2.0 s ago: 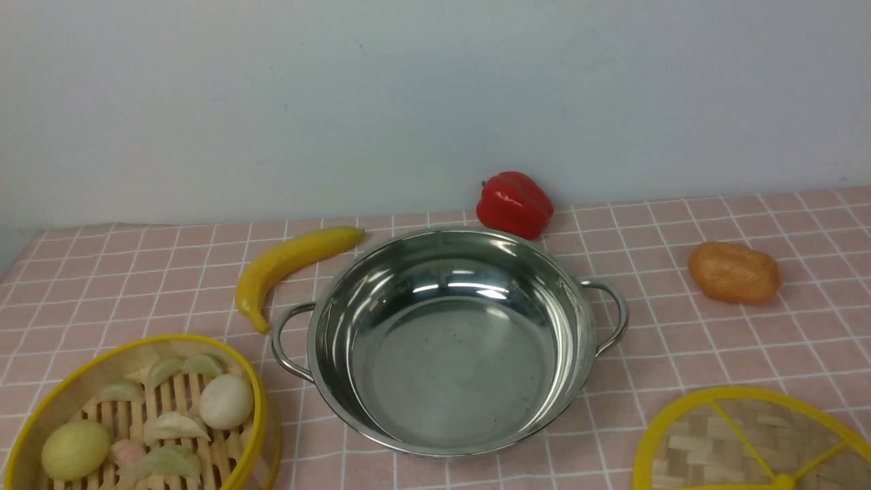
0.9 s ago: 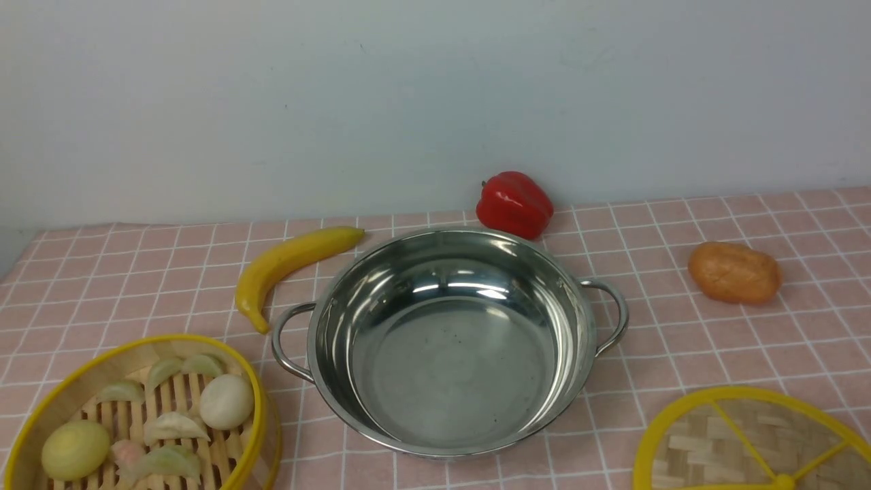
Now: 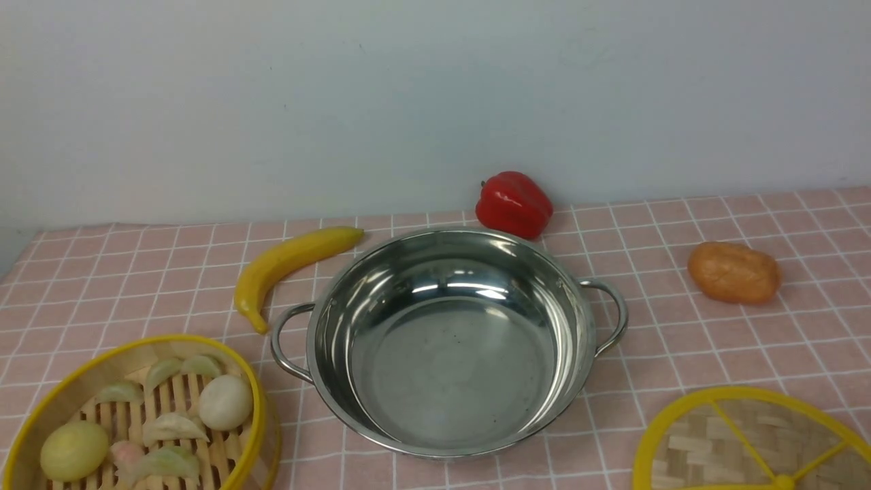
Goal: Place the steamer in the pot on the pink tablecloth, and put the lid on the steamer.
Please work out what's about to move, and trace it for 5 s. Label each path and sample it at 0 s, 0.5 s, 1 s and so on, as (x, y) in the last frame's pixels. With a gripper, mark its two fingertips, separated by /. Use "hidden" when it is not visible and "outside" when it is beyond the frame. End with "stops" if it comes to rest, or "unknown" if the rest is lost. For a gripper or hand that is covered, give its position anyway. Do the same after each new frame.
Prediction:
yellow-rimmed bamboo steamer with dumplings: (142, 444) (142, 444) (142, 444) (142, 444) (124, 420) (204, 274) (377, 287) (426, 316) (441, 342) stops
robot's left gripper: outside (65, 448)/(106, 464) outside (216, 473)/outside outside (241, 362)/(243, 368) (437, 362)/(439, 368) (468, 396)/(470, 401) (476, 414)/(479, 420) (455, 376)/(481, 428) (476, 175)/(476, 175)

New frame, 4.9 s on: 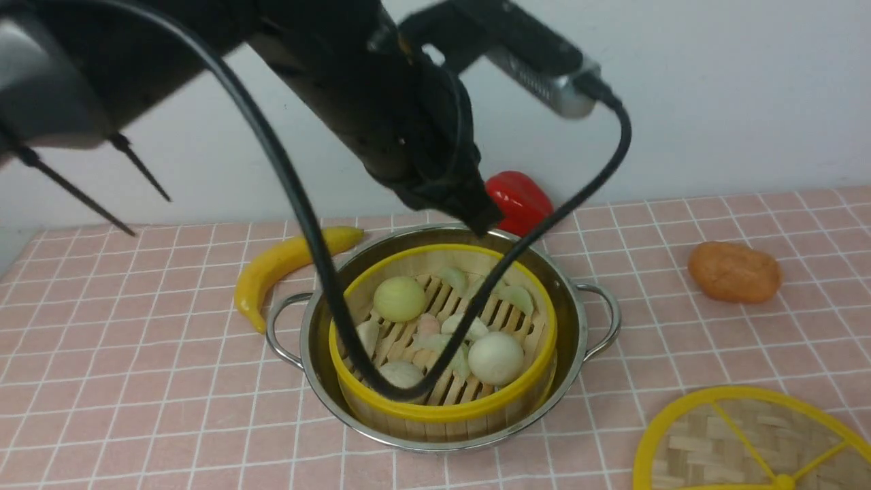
robot's left gripper: (463, 204)/(464, 206) (513, 114)/(514, 115) (205, 172)/(211, 174) (12, 467)/(28, 467) outside outside outside outside outside outside outside
robot's right gripper: outside outside outside outside outside outside outside outside (843, 457)/outside (789, 479)/(816, 469) outside

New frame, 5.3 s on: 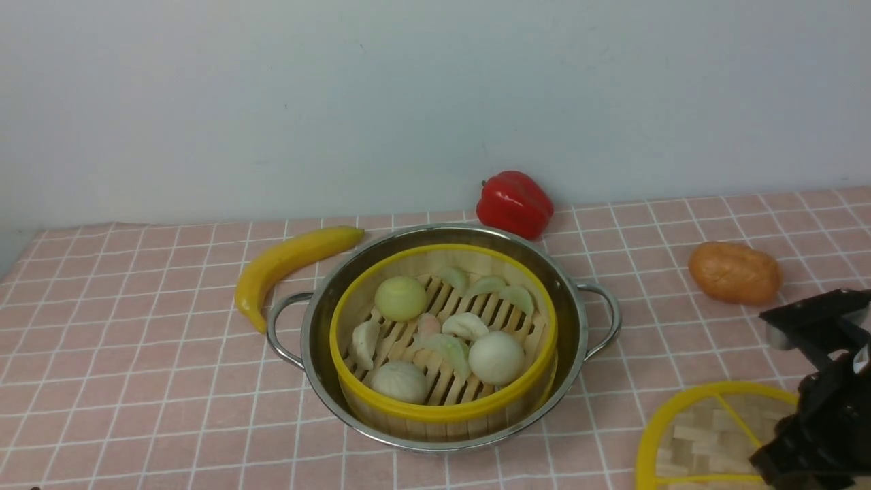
woven bamboo lid with yellow spokes: (778, 480) (651, 399) (523, 317) (451, 278) (463, 303) (454, 308) (442, 308) (441, 301) (438, 295) (432, 276) (434, 279)
robot's right gripper: (784, 488)/(801, 483) (684, 298)/(698, 284) (491, 239)/(499, 224) (450, 248)/(459, 235) (472, 267)/(482, 253) (448, 282)/(455, 267) (443, 289)/(450, 275) (465, 284)/(472, 268) (445, 278)/(452, 263) (431, 268)/(438, 254) (450, 262)/(458, 247)

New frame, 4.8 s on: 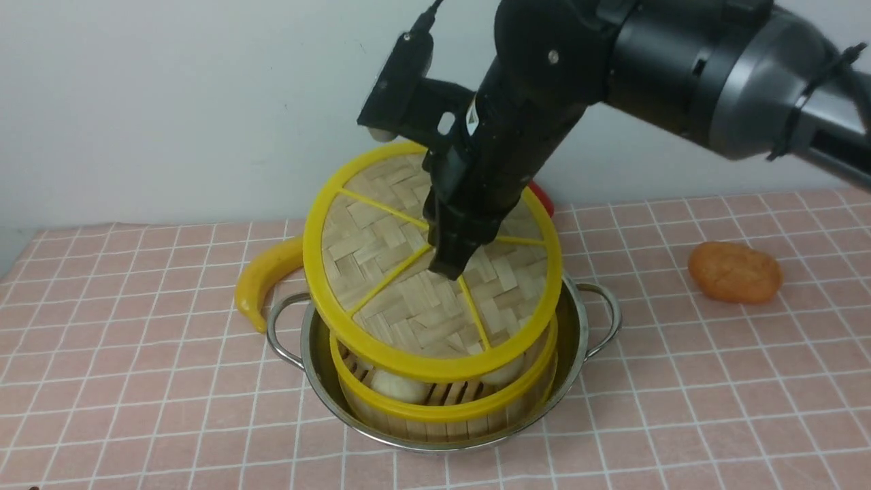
woven bamboo lid with yellow spokes: (433, 259) (435, 309) (448, 310) (440, 302) (433, 291) (437, 302) (440, 316) stops
robot's right gripper: (442, 241)/(450, 226) (433, 286)/(440, 272) (450, 283)/(456, 269) (451, 286)/(457, 273) (438, 265)/(445, 251) (437, 280)/(443, 266) (434, 289)/(441, 276) (415, 280)/(436, 242) (435, 96)/(435, 96) (476, 151)/(477, 149) (840, 366)/(845, 363)

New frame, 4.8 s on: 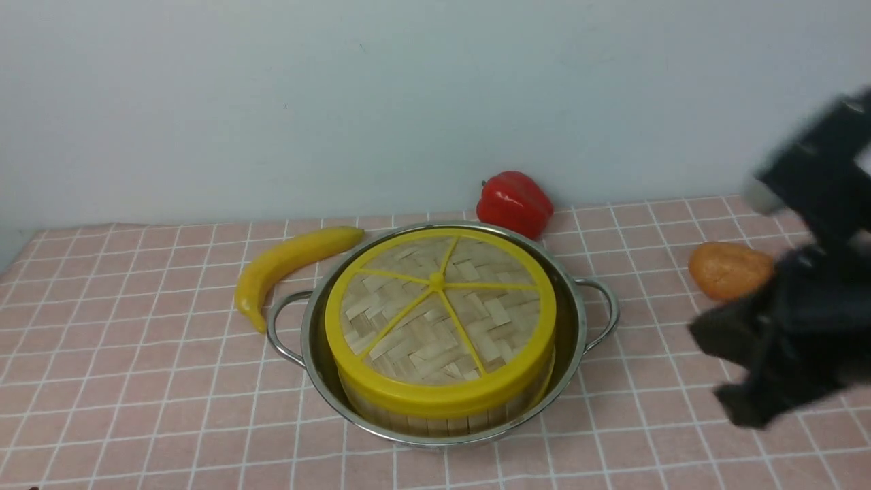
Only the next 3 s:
robot's right gripper: (697, 324)/(700, 322) outside outside outside stops

